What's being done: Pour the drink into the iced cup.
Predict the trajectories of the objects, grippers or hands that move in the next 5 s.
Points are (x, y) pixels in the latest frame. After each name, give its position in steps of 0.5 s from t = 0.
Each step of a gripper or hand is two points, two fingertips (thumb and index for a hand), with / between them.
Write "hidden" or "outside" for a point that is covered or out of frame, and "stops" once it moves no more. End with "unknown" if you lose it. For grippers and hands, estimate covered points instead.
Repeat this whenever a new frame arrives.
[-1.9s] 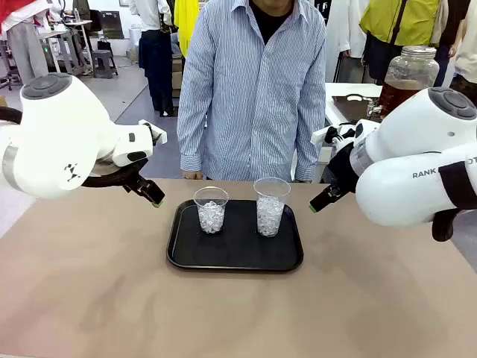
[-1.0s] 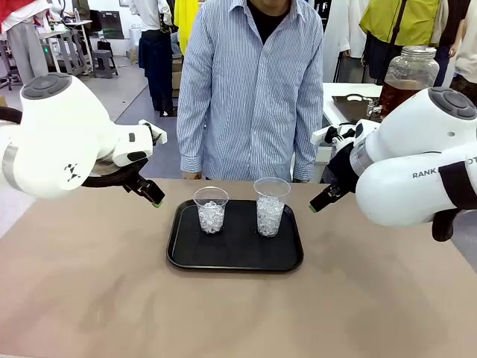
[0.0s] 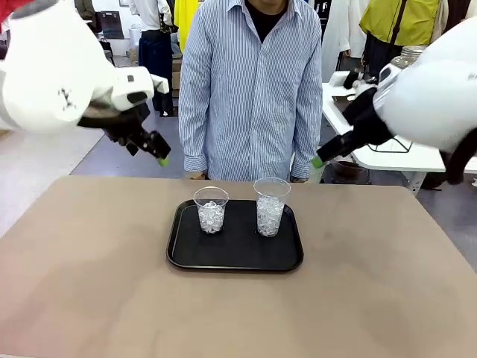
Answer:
hand on the left: (205, 180)/(198, 184) (205, 179)/(198, 183) (202, 178)/(196, 182) (200, 178)/(193, 182) (193, 180)/(187, 184) (192, 180)/(186, 184) (195, 181)/(189, 185) (197, 180)/(191, 185) (201, 180)/(195, 184) (204, 179)/(198, 182) (206, 177)/(201, 180)
hand on the right: (291, 183)/(296, 187) (294, 183)/(299, 187) (296, 183)/(300, 187) (293, 184)/(297, 188) (289, 184)/(294, 188) (285, 184)/(290, 187) (284, 184)/(289, 188) (288, 179)/(293, 183) (303, 165)/(308, 170) (301, 126)/(304, 133) (287, 146)/(282, 168)
robot's left gripper: (166, 161)/(138, 151) (167, 125)/(140, 134) (163, 123)/(142, 139) (162, 125)/(141, 141) (152, 125)/(134, 146) (142, 127)/(132, 155) (134, 129)/(130, 158) (134, 126)/(133, 156) stops
robot's right gripper: (341, 153)/(315, 161) (344, 131)/(323, 121) (345, 139)/(337, 115) (346, 145)/(337, 122) (347, 148)/(344, 117) (348, 155)/(356, 118) (347, 161)/(354, 126) (344, 162)/(349, 127) stops

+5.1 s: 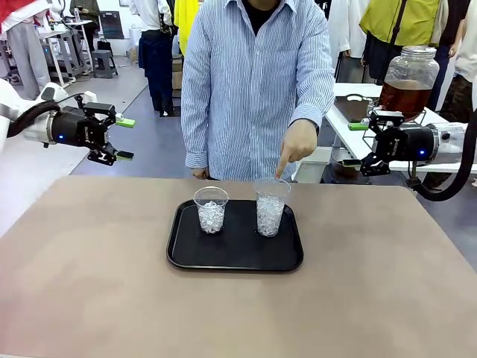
hand on the left: (206, 177)/(202, 179) (208, 176)/(203, 179) (206, 176)/(201, 179) (201, 177)/(196, 180) (199, 177)/(193, 181) (198, 177)/(192, 181) stops
hand on the right: (283, 154)/(277, 178) (282, 152)/(276, 177) (282, 153)/(276, 177) (281, 150)/(275, 175) (281, 147)/(275, 172) (282, 146)/(277, 171) (281, 144)/(276, 169) (281, 143)/(277, 168) (283, 143)/(279, 169) stops
robot's right gripper: (344, 162)/(349, 127) (344, 162)/(349, 127) (344, 162)/(349, 127) (343, 159)/(350, 129) (342, 160)/(348, 148) (341, 162)/(347, 151) (336, 161)/(340, 161) (317, 172)/(320, 187) (314, 179)/(318, 194) (313, 180)/(317, 195) (301, 187)/(306, 206)

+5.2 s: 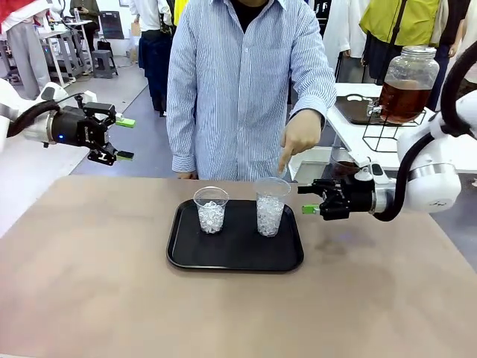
tall clear plastic cup with ice: (271, 206) (271, 206) (271, 206) (270, 206) (269, 206) (269, 206) (269, 206) (267, 205) (269, 193) (272, 163) (272, 153)
hand on the right: (283, 145)/(279, 172) (284, 142)/(279, 165) (297, 140)/(298, 154) (293, 159)/(298, 164) (284, 174)/(289, 178) (283, 179)/(288, 183) stops
robot's right gripper: (297, 191)/(302, 209) (287, 194)/(291, 211) (280, 197)/(283, 214) (273, 200)/(277, 217) (266, 200)/(270, 218) (261, 198)/(264, 216) (258, 199)/(260, 216) (255, 202)/(256, 213) (256, 192)/(257, 202) (258, 151)/(261, 159) (258, 150)/(260, 158)

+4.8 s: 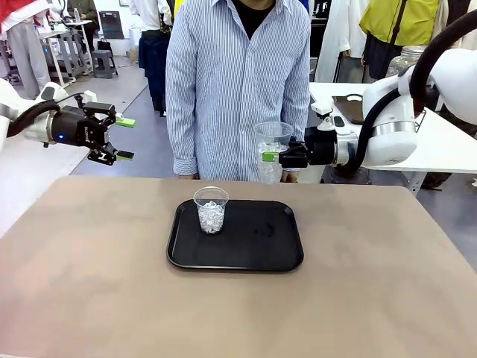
hand on the left: (196, 181)/(190, 185) (197, 181)/(191, 185) (195, 181)/(189, 185) (193, 180)/(187, 183) (195, 177)/(190, 179) (200, 173)/(195, 176) (205, 171)/(200, 175) (201, 173)/(195, 178) (197, 176)/(193, 179) stops
hand on the right: (283, 179)/(288, 183) (285, 177)/(289, 181) (254, 110)/(266, 118) (252, 119)/(296, 125) (252, 134)/(292, 140) (252, 136)/(290, 143) (252, 136)/(289, 144) (253, 136)/(290, 144) (257, 136)/(293, 141) (251, 131)/(285, 137) (250, 126)/(284, 133)
robot's right gripper: (258, 148)/(260, 156) (258, 150)/(261, 158) (258, 150)/(261, 158) (258, 150)/(261, 158) (258, 150)/(261, 158) (258, 150)/(261, 158) (258, 150)/(260, 158) (258, 150)/(260, 158) (264, 148)/(268, 159) (291, 153)/(296, 165) (316, 170)/(322, 188)

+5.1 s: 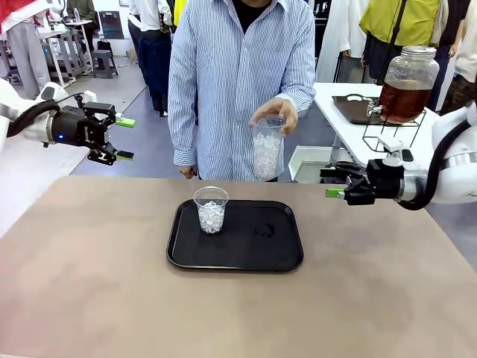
tall clear plastic cup with ice: (267, 146) (265, 147) (266, 148) (274, 144) (297, 129) (317, 124) (334, 123) (347, 127) (356, 127) stops
hand on the left: (195, 175)/(190, 178) (193, 176)/(189, 178) (193, 178)/(187, 182) (202, 182)/(196, 187) (248, 174)/(246, 180) (327, 128)/(329, 133) (349, 109)/(351, 113) (377, 83)/(380, 86) (379, 87)/(382, 88) stops
hand on the right: (250, 125)/(284, 132) (248, 125)/(282, 133) (250, 126)/(283, 135) (261, 122)/(290, 133) (286, 113)/(313, 117) (310, 109)/(332, 104) (329, 110)/(345, 106) (347, 118)/(357, 111) (355, 119)/(365, 113) stops

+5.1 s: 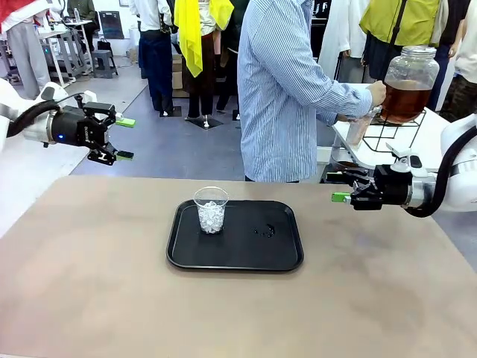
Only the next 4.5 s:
tall clear plastic cup with ice: (359, 126) (359, 126) (359, 126) (359, 126) (359, 126) (359, 126) (359, 126) (355, 125) (346, 125) (337, 125)
hand on the left: (381, 86)/(385, 89) (383, 87)/(387, 92) (383, 87)/(387, 92) (383, 87)/(387, 92) (383, 87)/(386, 91) (381, 86)/(385, 90) (377, 87)/(381, 91) (373, 93)/(376, 98) (369, 98)/(371, 104) (365, 104)/(367, 110)

